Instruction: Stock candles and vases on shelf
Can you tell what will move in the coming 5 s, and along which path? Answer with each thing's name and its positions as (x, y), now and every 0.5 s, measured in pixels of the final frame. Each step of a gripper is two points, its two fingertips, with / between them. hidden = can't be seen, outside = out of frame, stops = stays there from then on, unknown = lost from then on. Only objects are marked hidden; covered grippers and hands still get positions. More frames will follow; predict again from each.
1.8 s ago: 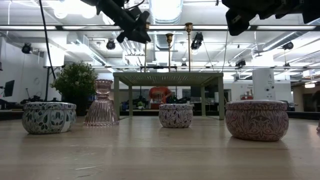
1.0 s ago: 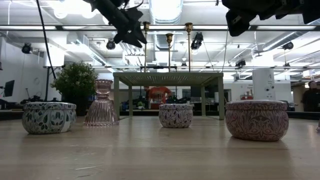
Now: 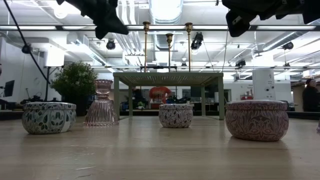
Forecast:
pink ribbed glass vase: (102, 103) (102, 103) (102, 103) (102, 103) (101, 103) (101, 103) (110, 94) (122, 64) (130, 41) (146, 45) (157, 48)
robot's left gripper: (126, 31)/(126, 30) (123, 31)/(121, 23) (110, 27)/(102, 17) (106, 43)/(98, 35) (105, 76)/(98, 76) (105, 82)/(101, 83) (107, 73)/(106, 73) (118, 41)/(118, 40) (126, 24)/(126, 24) (140, 29)/(139, 29) (148, 36)/(148, 36)
robot's right gripper: (223, 2)/(223, 2) (223, 2)/(223, 2) (223, 3)/(223, 3) (225, 12)/(225, 12) stops

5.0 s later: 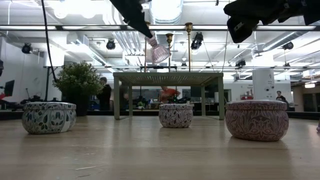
pink ribbed glass vase: (157, 48) (146, 59) (139, 62) (140, 64) stops
robot's left gripper: (148, 36)/(148, 36) (139, 45)/(139, 45) (135, 50)/(135, 50) (137, 53)/(136, 53) (138, 52)/(138, 53) (130, 48)/(129, 49) (102, 28)/(101, 25) (70, 18)/(64, 10) (30, 22)/(18, 10) outside outside
robot's right gripper: (225, 11)/(225, 11) (225, 11)/(225, 11) (225, 11)/(225, 11) (225, 11)/(225, 11) (225, 11)/(225, 11) (225, 11)/(225, 11) (226, 14)/(226, 14) (230, 26)/(230, 26) (230, 26)/(230, 26) (228, 19)/(228, 19) (224, 14)/(224, 14)

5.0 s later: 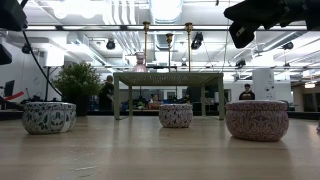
pink ribbed glass vase: hidden (1, 105) (1, 105) (2, 101) (3, 84) (17, 50) (50, 36) (88, 61) (107, 91) (114, 99) (119, 102)
robot's left gripper: outside outside outside (6, 81)/outside (11, 69)/outside (36, 34)/(19, 17) (76, 24)/(67, 10) (105, 57)/(100, 49) (117, 79)/(115, 75) (128, 90)/(127, 87) (127, 93)/(125, 89)

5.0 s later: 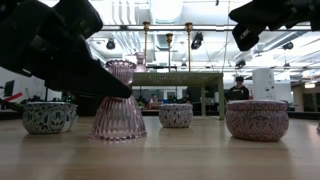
pink ribbed glass vase: (119, 102) (117, 101) (115, 101) (114, 101) (113, 101) (111, 101) (111, 101) (111, 101) (110, 101) (110, 101) (114, 96)
robot's left gripper: (127, 93)/(125, 89) (117, 72)/(101, 57) (93, 65)/(79, 54) (80, 40)/(80, 39) (56, 12)/(56, 11) (54, 9)/(53, 8) (50, 26)/(50, 26) (55, 29)/(55, 29) (61, 40)/(61, 40) (63, 43)/(63, 43) (68, 46)/(67, 46)
robot's right gripper: (229, 16)/(229, 17) (224, 15)/(224, 15) (192, 22)/(188, 29) (173, 52)/(165, 66) (136, 79)/(134, 92) (123, 68)/(127, 83) (108, 75)/(116, 88) (103, 67)/(111, 82) (101, 61)/(108, 75) (102, 63)/(108, 73) (103, 64)/(107, 72)

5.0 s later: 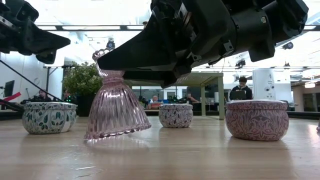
pink ribbed glass vase: (114, 96) (111, 87) (117, 39) (138, 38) (160, 37) (167, 42) (170, 49) (170, 57) (169, 62) stops
robot's right gripper: (103, 64)/(107, 72) (101, 57)/(106, 66) (110, 13)/(114, 23) (148, 1)/(151, 8) (159, 20)/(162, 24) (163, 33)/(167, 36) (167, 39)/(171, 42) (164, 51)/(168, 53) (164, 54)/(168, 56) (164, 58)/(168, 59) (163, 58)/(169, 60)

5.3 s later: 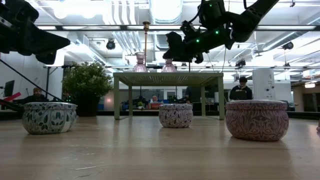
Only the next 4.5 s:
robot's right gripper: (163, 57)/(169, 60) (164, 53)/(172, 56) (169, 39)/(177, 44) (184, 18)/(186, 26) (218, 29)/(211, 42) (270, 25)/(257, 45) outside/(314, 38) outside outside outside

